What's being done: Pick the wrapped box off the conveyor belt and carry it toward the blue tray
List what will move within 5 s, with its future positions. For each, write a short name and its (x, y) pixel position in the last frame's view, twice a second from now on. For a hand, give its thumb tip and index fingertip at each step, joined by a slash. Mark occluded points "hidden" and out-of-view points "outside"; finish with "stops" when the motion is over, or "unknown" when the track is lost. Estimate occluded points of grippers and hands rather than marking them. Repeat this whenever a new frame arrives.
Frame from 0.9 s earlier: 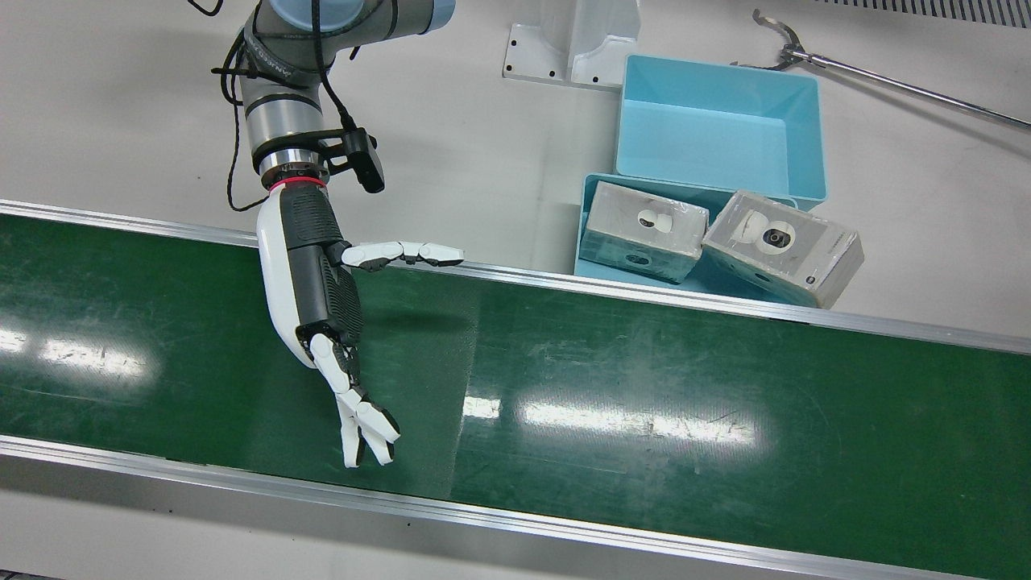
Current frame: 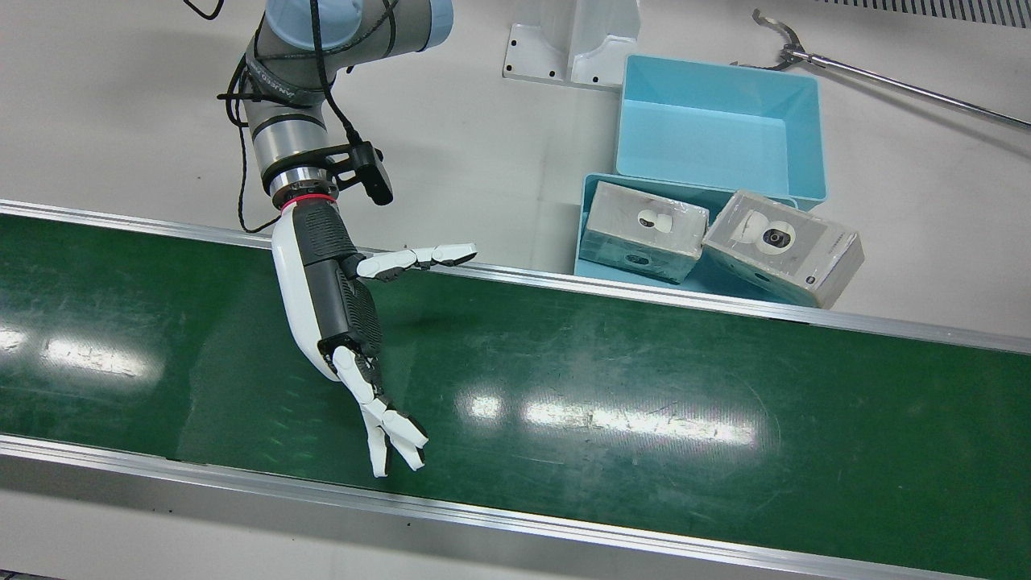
plastic-wrapped white box: hidden hidden hidden hidden hidden (1027, 449) (997, 439) (963, 430) (919, 423) (875, 417) (811, 408)

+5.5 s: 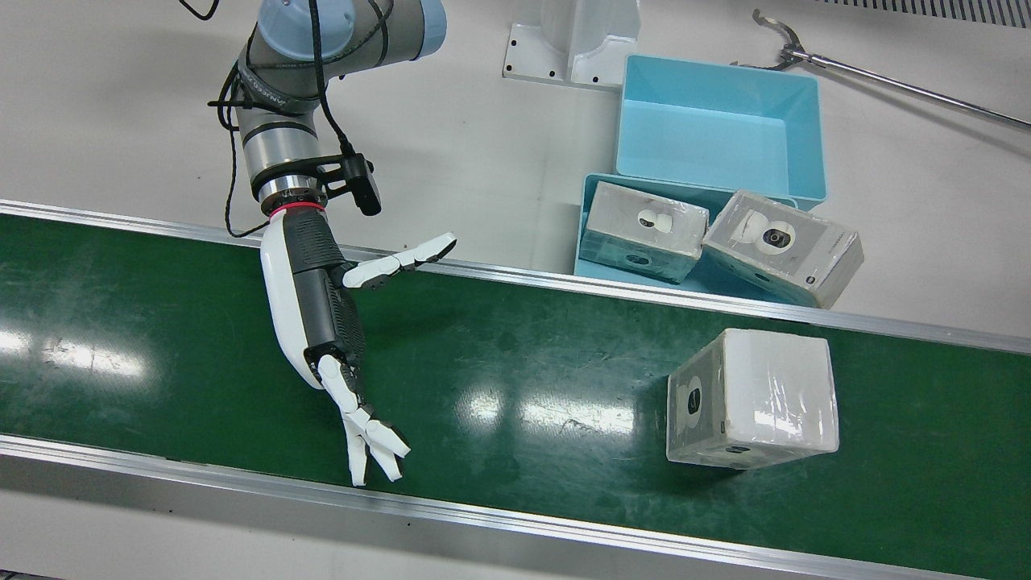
plastic-wrapped white box: (751, 400) (693, 391) (636, 383) (579, 375) (523, 369) (467, 362) (417, 354) (477, 306) (537, 259) (629, 220) (727, 182)
white five-fingered robot hand: (454, 238)/(408, 451) (458, 250)/(409, 456) (461, 262)/(411, 461) (464, 274)/(413, 466) (459, 283)/(420, 462) (454, 291)/(427, 458) (452, 297)/(436, 452) (508, 241)/(484, 397) (563, 185)/(533, 342) (644, 150)/(626, 299) (730, 119)/(726, 257)

